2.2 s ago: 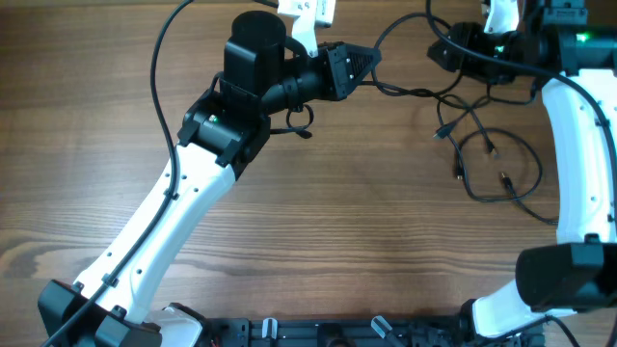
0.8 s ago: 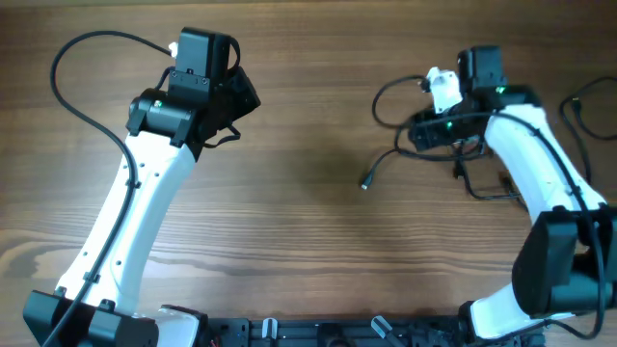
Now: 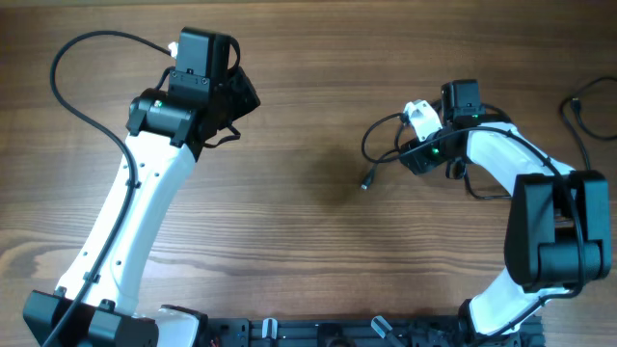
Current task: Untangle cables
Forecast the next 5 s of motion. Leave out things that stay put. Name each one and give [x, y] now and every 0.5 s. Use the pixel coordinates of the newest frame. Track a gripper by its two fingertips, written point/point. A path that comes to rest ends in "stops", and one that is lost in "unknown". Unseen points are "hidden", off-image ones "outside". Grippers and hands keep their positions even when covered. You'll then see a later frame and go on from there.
long black cable: [442, 135] [451, 148] [498, 149] [565, 140] [572, 128] [571, 125] [572, 125] [577, 123] [582, 121] [587, 118] [588, 118]
looped black cable: [490, 154] [491, 154] [492, 154] [493, 154] [494, 154] [494, 154] [494, 154] [509, 150] [528, 146] [548, 141] [551, 140]
robot's left gripper: [236, 96]/[245, 92] [236, 95]/[246, 90] [236, 93]/[247, 87] [237, 88]/[249, 82] [237, 89]/[250, 81] [236, 93]/[250, 85] [235, 93]/[250, 85] [235, 94]/[251, 85] [234, 94]/[252, 85] [234, 88]/[256, 79] [197, 92]/[251, 77]
robot's right gripper: [402, 159]/[420, 149] [412, 145]/[413, 145] [603, 41]/[604, 42] outside [597, 64]/outside [485, 97]/[526, 107] [455, 147]/[482, 154] [455, 162]/[464, 163] [501, 133]/[502, 134] [526, 69]/[561, 85] [544, 69]/[602, 86]

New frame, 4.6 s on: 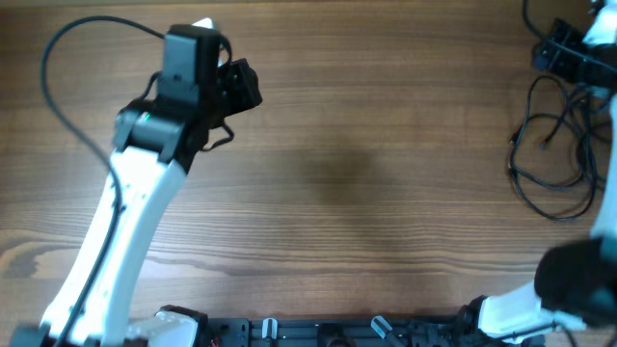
robot's left gripper: [228, 86]/[255, 76] [198, 92]/[251, 77] [198, 97]/[251, 82] stops
robot's right gripper: [535, 49]/[576, 67] [544, 76]/[604, 92] [528, 114]/[588, 132] [526, 120]/[586, 139] [515, 96]/[572, 104] [510, 122]/[574, 120] [512, 120]/[577, 118] [472, 119]/[538, 97] [456, 154]/[525, 135] [446, 175]/[508, 161] [436, 182]/[490, 172]

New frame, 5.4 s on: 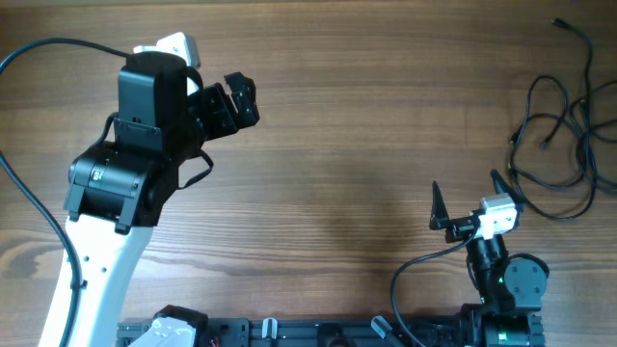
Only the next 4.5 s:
robot's left gripper: [198, 100]/[252, 85] [198, 100]/[252, 85] [144, 106]/[192, 89] [144, 158]/[194, 153] [149, 177]/[197, 172] [157, 188]/[203, 179] stops

